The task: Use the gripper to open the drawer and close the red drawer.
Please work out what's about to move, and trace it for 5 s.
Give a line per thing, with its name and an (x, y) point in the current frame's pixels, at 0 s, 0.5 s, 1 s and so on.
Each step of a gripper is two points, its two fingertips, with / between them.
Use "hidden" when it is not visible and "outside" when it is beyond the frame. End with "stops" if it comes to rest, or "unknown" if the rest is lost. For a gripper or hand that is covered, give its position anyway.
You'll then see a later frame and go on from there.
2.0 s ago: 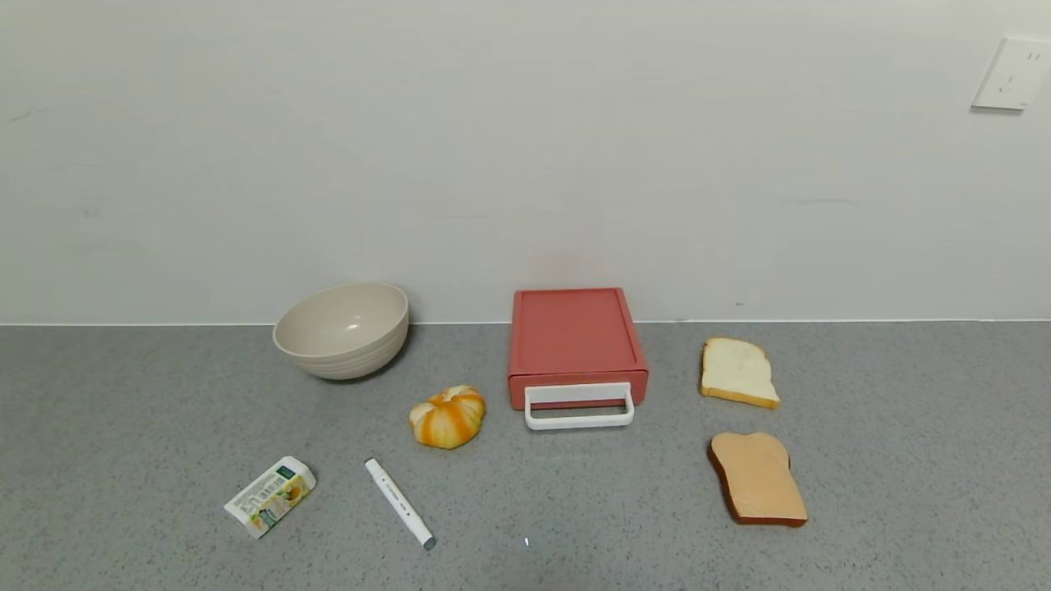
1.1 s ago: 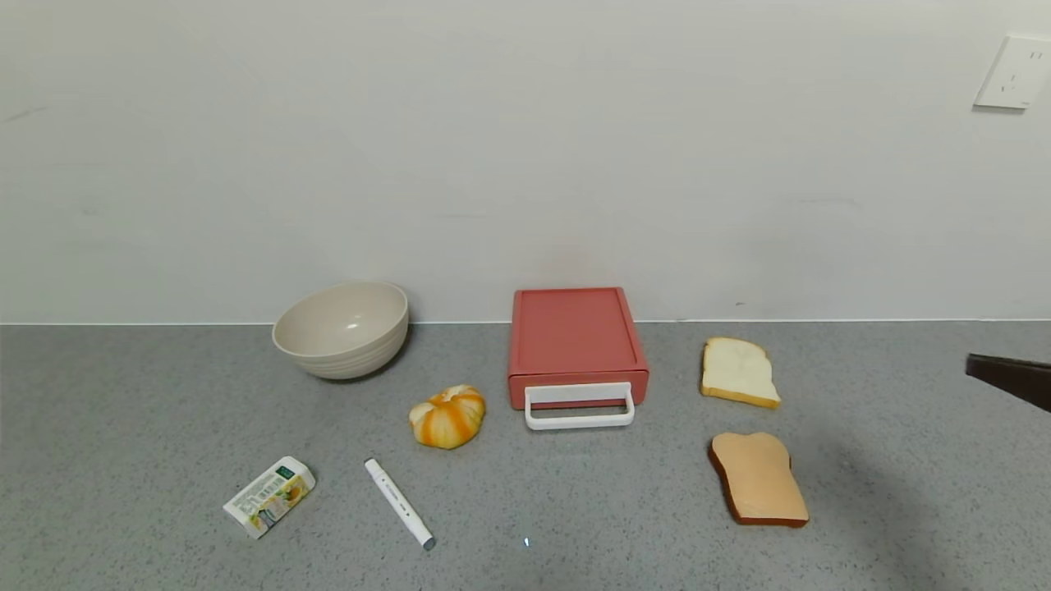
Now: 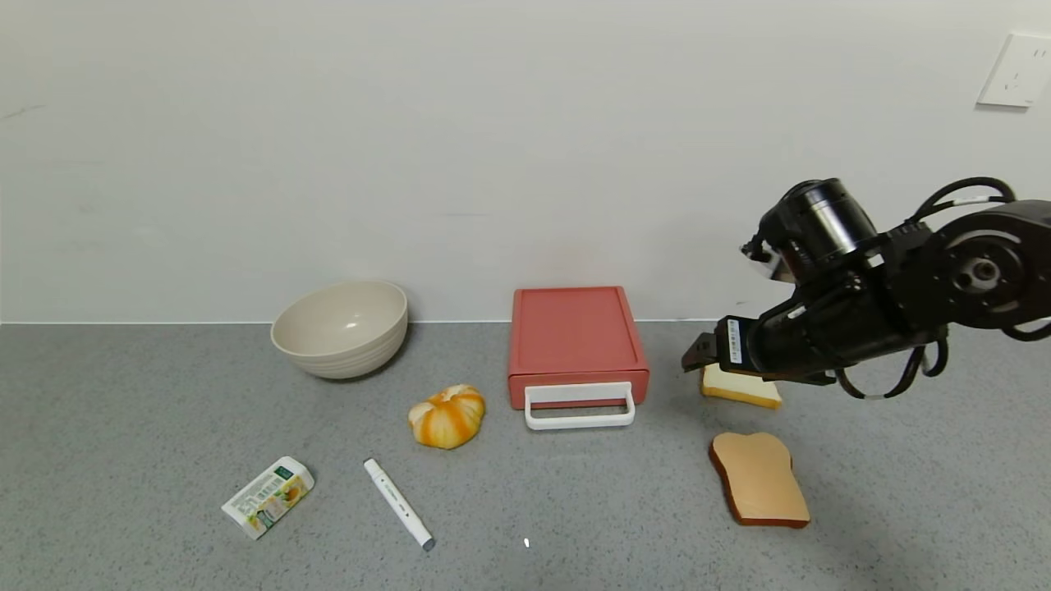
red drawer with white handle: (578, 363) (578, 363) (578, 363) (578, 363) (578, 363) (578, 371) (580, 388) (583, 411) (584, 431) (586, 447) (586, 449)
robot's right gripper: (685, 367)/(764, 378) (635, 395)/(711, 413) (615, 401)/(685, 420) (613, 402)/(681, 422) (611, 407)/(678, 428) (610, 427)/(679, 448) (615, 452)/(691, 470) (624, 481)/(705, 496) (628, 507)/(714, 519) (632, 525)/(722, 535) (636, 504)/(731, 516)

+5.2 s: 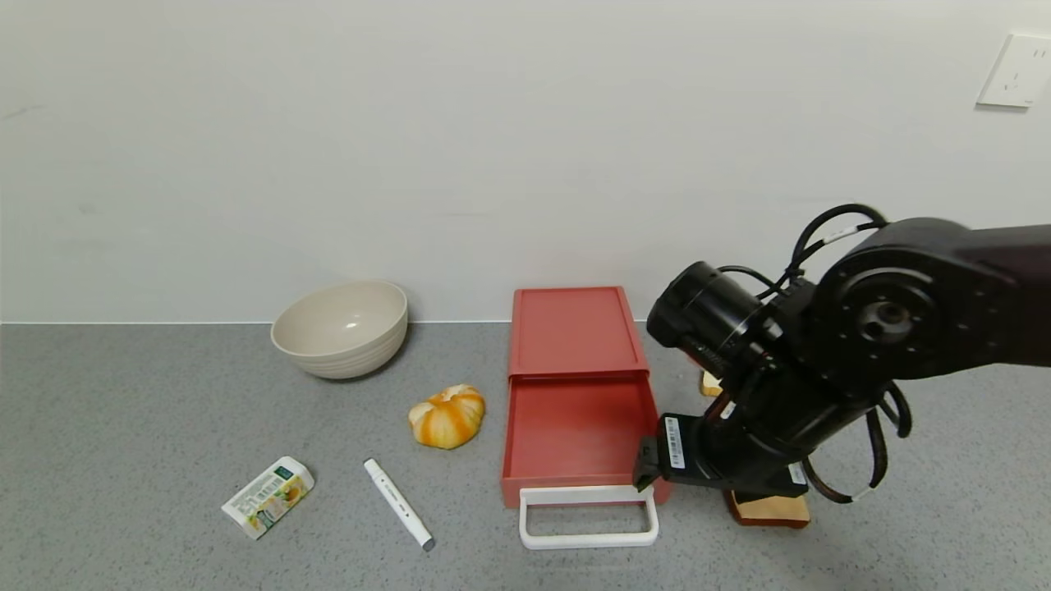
robot's right gripper: (644, 484)/(743, 494) (675, 408)/(763, 403) (746, 364)/(816, 340) (755, 385)/(822, 356) (754, 380)/(821, 355) (747, 365)/(825, 367) (654, 409)/(748, 418) (586, 506)/(675, 465) (562, 562)/(613, 472) (547, 589)/(580, 492) outside/(567, 525)

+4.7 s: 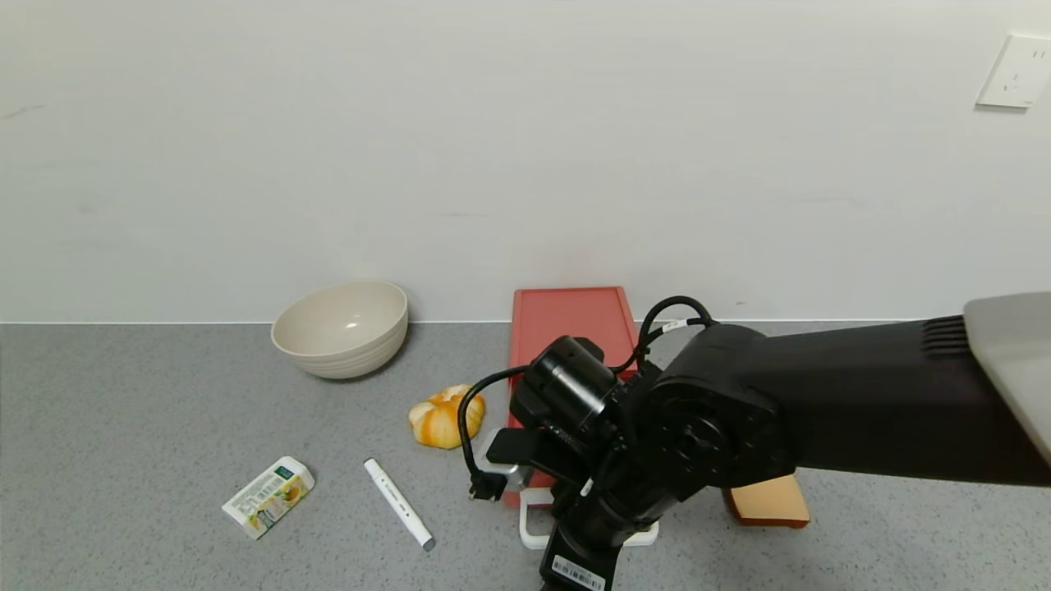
red drawer with white handle: (586, 450) (586, 450) (586, 450) (586, 450) (586, 444) (583, 426) (582, 409) (580, 392) (579, 378) (578, 368) (578, 365)
robot's right gripper: outside/(573, 504) outside/(567, 535) outside/(579, 559) outside/(581, 566) outside/(585, 552) outside/(585, 521) (557, 577)/(586, 495) (559, 542)/(590, 469) (561, 522)/(592, 455) (558, 500)/(591, 438) (559, 493)/(591, 433)

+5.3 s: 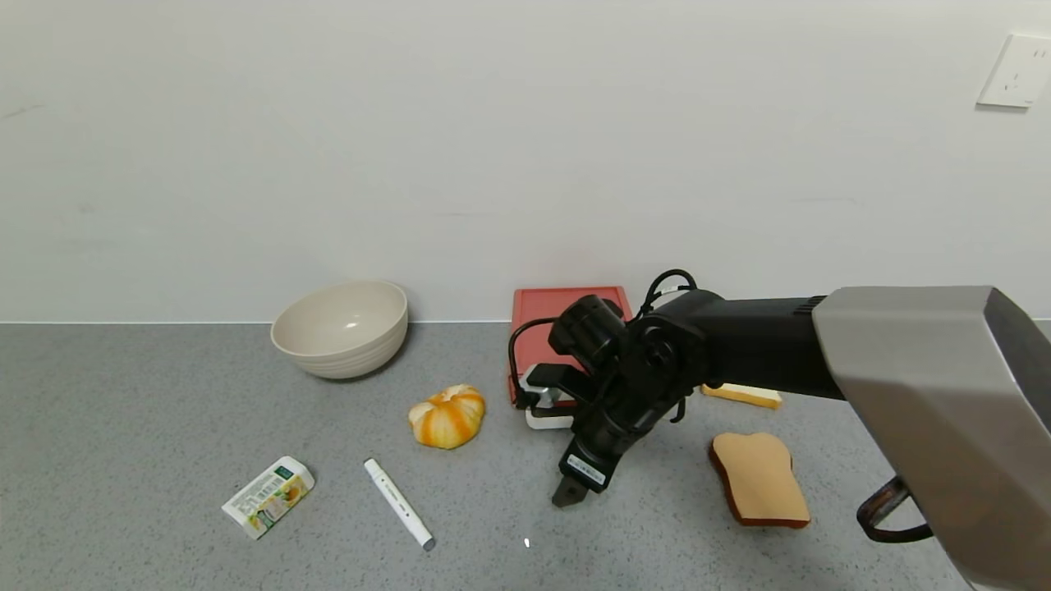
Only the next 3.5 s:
robot's right gripper: (559, 500)/(592, 437) (580, 482)/(618, 413) (713, 467)/(752, 389) (839, 384)/(908, 336) (948, 364)/(1044, 336) outside outside outside

